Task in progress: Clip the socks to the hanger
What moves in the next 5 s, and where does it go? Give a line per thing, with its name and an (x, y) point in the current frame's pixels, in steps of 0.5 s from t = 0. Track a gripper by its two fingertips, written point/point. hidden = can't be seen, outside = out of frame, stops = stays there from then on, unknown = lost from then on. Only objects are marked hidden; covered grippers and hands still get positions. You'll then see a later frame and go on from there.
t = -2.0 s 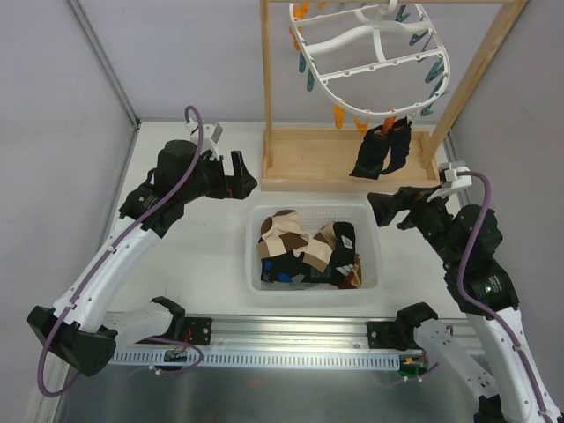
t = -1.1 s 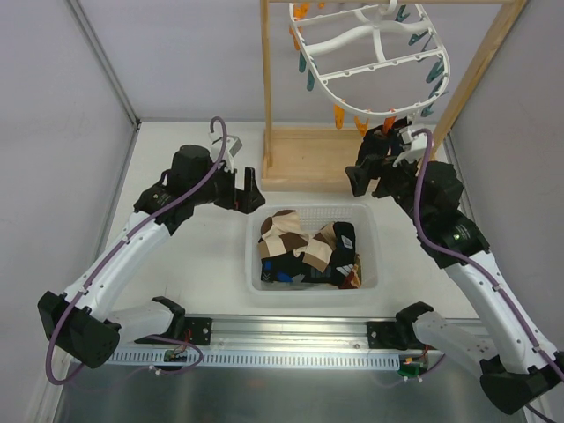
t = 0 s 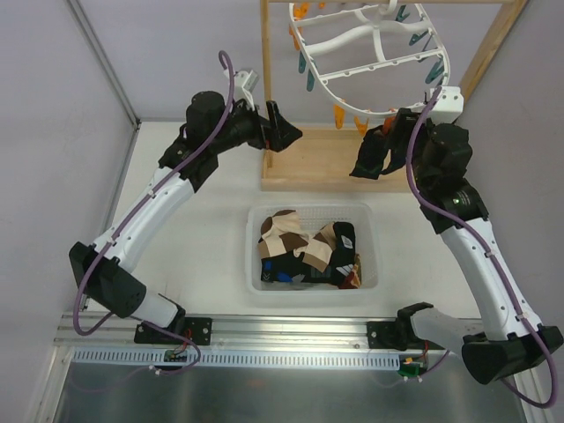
white round clip hanger: (370, 46) (371, 46) (380, 47) (372, 46) (363, 46) (364, 45) (363, 44) (365, 44) (375, 39) (377, 34) (366, 37)
pair of black Santa socks: (382, 149) (383, 149) (389, 146) (387, 144) (414, 140) (411, 127) (412, 124) (417, 119) (430, 106) (430, 80) (405, 95)
robot's left gripper: (277, 124)/(302, 131) (294, 67)/(321, 68) (325, 87)/(337, 86) (333, 96)/(339, 94) (353, 108)/(365, 107) (277, 68)/(304, 66) (280, 74)/(308, 72) (290, 58)/(312, 59) (303, 72)/(319, 72) (336, 96)/(350, 99) (316, 108)/(335, 116)
robot's right gripper: (394, 121)/(420, 123) (424, 108)/(449, 112) (391, 120)/(418, 119) (363, 130)/(387, 122) (359, 130)/(385, 114) (378, 114)/(397, 104) (412, 108)/(430, 101) (419, 105)/(442, 99) (409, 111)/(432, 104) (386, 113)/(407, 108) (377, 100)/(398, 101)

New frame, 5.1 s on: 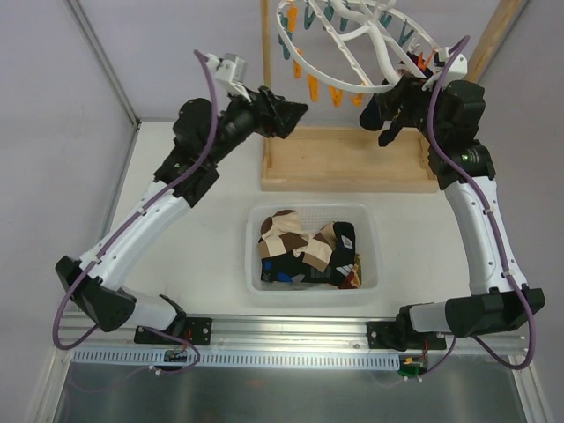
white round clip hanger: (363, 38) (370, 45) (363, 49) (366, 49) (371, 49) stops
pair of black Santa socks: (398, 99) (416, 81) (389, 82) (396, 77) (408, 73) (406, 67) (403, 69) (398, 69) (395, 67) (406, 67) (408, 68)
robot's left gripper: (286, 97)/(307, 104) (282, 85)/(300, 96) (301, 81)/(316, 94) (313, 78)/(323, 89) (321, 88)/(326, 91) (328, 100)/(329, 101) (326, 96)/(327, 96) (328, 96)/(329, 96) (330, 98)/(331, 98) (316, 99)/(330, 99) (312, 94)/(326, 94)
robot's right gripper: (380, 96)/(402, 98) (407, 96)/(431, 100) (420, 86)/(444, 90) (404, 110)/(426, 109) (367, 123)/(386, 118) (337, 134)/(352, 128) (330, 134)/(347, 125) (326, 123)/(344, 114) (328, 116)/(332, 114) stops

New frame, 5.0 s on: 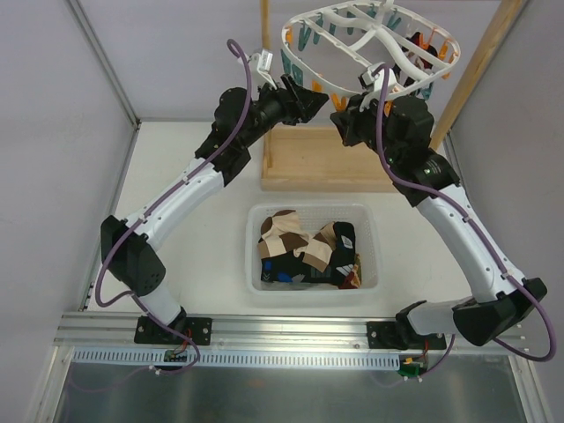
robot's left gripper: (313, 94)/(326, 94) (318, 85)/(331, 92) (327, 83)/(336, 89) (330, 85)/(334, 88) (326, 94)/(331, 96) (328, 96)/(332, 98) (326, 101)/(330, 102) (325, 102)/(329, 103) stops
robot's right gripper: (333, 114)/(333, 114) (337, 111)/(337, 111) (338, 111)/(338, 111) (337, 131)/(343, 128) (332, 205)/(352, 196) (304, 245)/(319, 226) (277, 256)/(287, 230) (262, 257)/(267, 232) (258, 263)/(262, 239) (261, 250)/(262, 242) (265, 242)/(265, 241)

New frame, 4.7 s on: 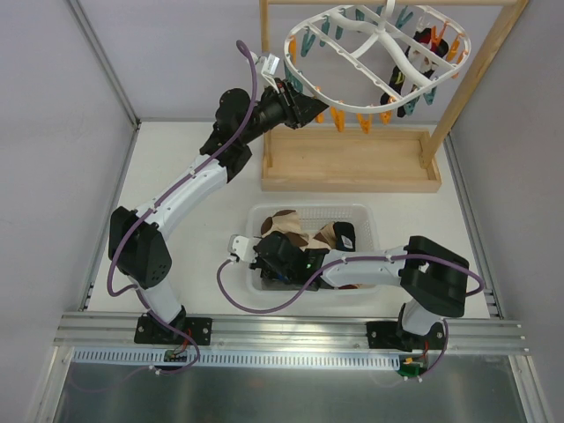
brown and beige striped sock: (283, 235) (290, 227) (308, 215) (318, 196) (321, 180) (321, 174) (321, 173) (324, 172) (327, 168) (326, 166) (325, 162)
pair of black Santa socks: (412, 71) (416, 72) (413, 74) (405, 75) (405, 76) (405, 77) (404, 78) (406, 76) (406, 72) (407, 73) (399, 74)
robot's left gripper: (323, 101)/(327, 102) (321, 99)/(325, 100) (322, 101)/(325, 102) (323, 101)/(326, 102) (324, 100)/(327, 102) (325, 100)/(327, 102) (326, 101)/(328, 104) (329, 104)/(331, 107) (330, 107)/(332, 110) (330, 107)/(332, 110) (328, 104)/(333, 117)
robot's right gripper: (262, 244)/(262, 244) (277, 229)/(277, 229) (322, 191)/(322, 191) (320, 165)/(321, 165) (324, 146)/(325, 146) (323, 134)/(324, 134) (324, 132)/(324, 132) (324, 130)/(324, 130) (329, 123)/(329, 123) stops

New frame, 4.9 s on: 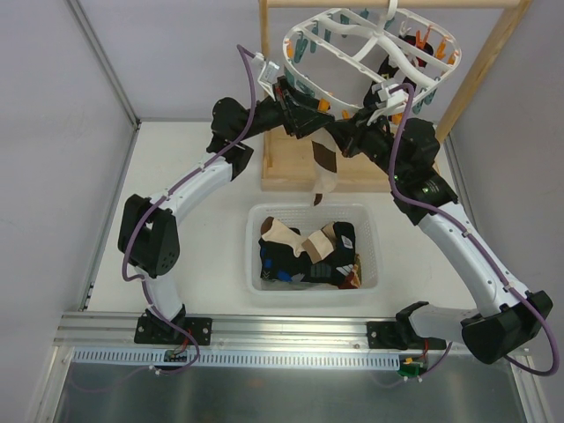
brown and beige striped sock: (324, 162) (326, 160) (335, 162) (340, 166) (340, 167) (340, 167) (341, 168) (342, 168) (328, 165) (333, 162) (333, 162)
robot's left gripper: (329, 105)/(333, 116) (313, 109)/(321, 125) (294, 104)/(304, 116) (309, 98)/(316, 109) (315, 94)/(324, 105) (317, 92)/(327, 105) (322, 94)/(327, 102) (323, 95)/(326, 98) (320, 97)/(323, 99) (319, 100)/(322, 103) (315, 103)/(318, 106)
robot's right gripper: (327, 123)/(328, 123) (329, 123)/(329, 123) (341, 128)/(341, 128) (344, 131)/(344, 131) (344, 132)/(344, 132) (344, 133)/(344, 133) (345, 132)/(345, 132) (346, 133)/(346, 133) (344, 173)/(364, 163) (310, 245)/(328, 223) (307, 241)/(325, 222)

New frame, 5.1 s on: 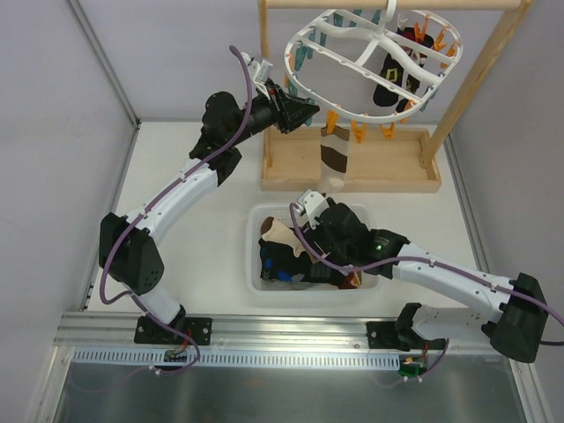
brown and beige striped sock: (305, 240) (305, 240) (305, 240) (315, 234) (308, 243) (287, 252) stops
robot's right gripper: (307, 239)/(325, 221) (304, 252)/(319, 234) (309, 250)/(321, 236) (326, 234)/(326, 233) (309, 232)/(309, 232) (284, 254)/(297, 240) (277, 270)/(291, 253) (268, 255)/(284, 244) (268, 250)/(280, 243) (270, 253)/(280, 247) (291, 250)/(292, 250)

